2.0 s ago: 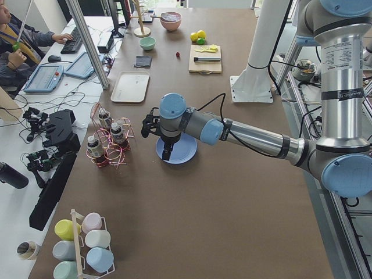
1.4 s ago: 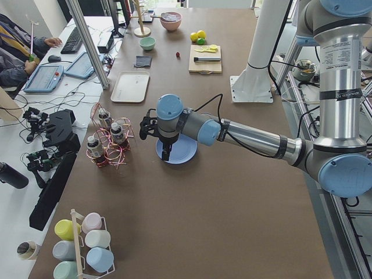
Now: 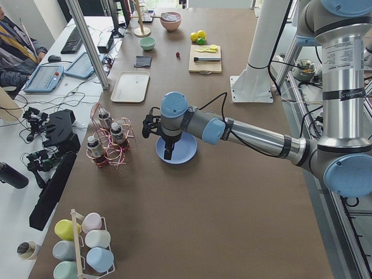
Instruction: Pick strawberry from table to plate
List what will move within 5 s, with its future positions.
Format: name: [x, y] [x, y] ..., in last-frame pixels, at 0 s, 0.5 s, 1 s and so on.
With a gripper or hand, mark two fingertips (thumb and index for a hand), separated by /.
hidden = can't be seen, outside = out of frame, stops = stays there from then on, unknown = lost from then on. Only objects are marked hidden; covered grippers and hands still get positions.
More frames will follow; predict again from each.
blue plate: [176, 148] [176, 148] [176, 148] [176, 148] [176, 148] [176, 142] [176, 136] [176, 127] [177, 106] [178, 93] [180, 90]
robot's left gripper: [168, 157]/[172, 139] [169, 166]/[172, 147] [172, 169]/[174, 153] [172, 169]/[173, 154] [173, 170]/[174, 156] [176, 167]/[176, 159] [177, 161]/[177, 160] [176, 143]/[176, 143] [180, 119]/[180, 118] [182, 103]/[182, 103] [186, 100]/[185, 100]
robot's right gripper: [183, 9]/[180, 5] [183, 10]/[180, 6] [183, 12]/[181, 7] [183, 13]/[181, 8] [184, 13]/[181, 9] [183, 14]/[181, 10] [183, 15]/[180, 11] [180, 22]/[177, 18] [177, 37]/[175, 32] [177, 54]/[176, 48] [178, 57]/[177, 52]

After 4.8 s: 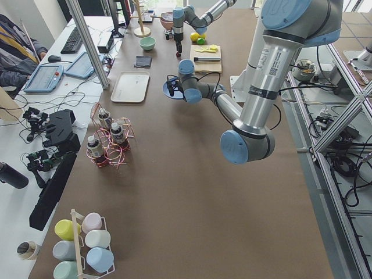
blue plate: [178, 88] [182, 91] [184, 94] stops
red strawberry: [178, 55] [178, 55] [177, 56] hidden hidden hidden hidden hidden [185, 94] stops
robot's left gripper: [184, 100]/[184, 100] [188, 101]/[188, 100] [190, 101]/[189, 95] [186, 105]/[182, 93] [173, 124]/[173, 111] [168, 140]/[168, 126] [167, 143]/[168, 129] [168, 144]/[169, 130] [166, 143]/[166, 128] [156, 154]/[160, 138] [149, 170]/[155, 153]
robot's right gripper: [179, 56]/[177, 51] [178, 57]/[176, 54] [175, 56]/[174, 54] [173, 61]/[172, 59] [180, 75]/[180, 73] [185, 89]/[185, 86] [184, 93]/[184, 91] [184, 94]/[184, 90] [176, 74]/[177, 68] [169, 40]/[168, 34] [169, 15]/[166, 9]

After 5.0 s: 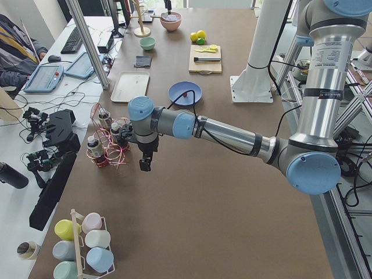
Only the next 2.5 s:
hand on the right: [42, 58]/[46, 56] [42, 58]/[46, 56] [42, 58]/[45, 57] [41, 59]/[45, 57] [23, 41]/[20, 38] [12, 30]/[5, 27]
robot's left gripper: [149, 171]/[155, 153] [150, 181]/[157, 162] [151, 185]/[158, 165] [150, 185]/[157, 165] [150, 183]/[157, 163] [150, 182]/[157, 162]
robot's right gripper: [169, 14]/[166, 8] [172, 2]/outside outside stops

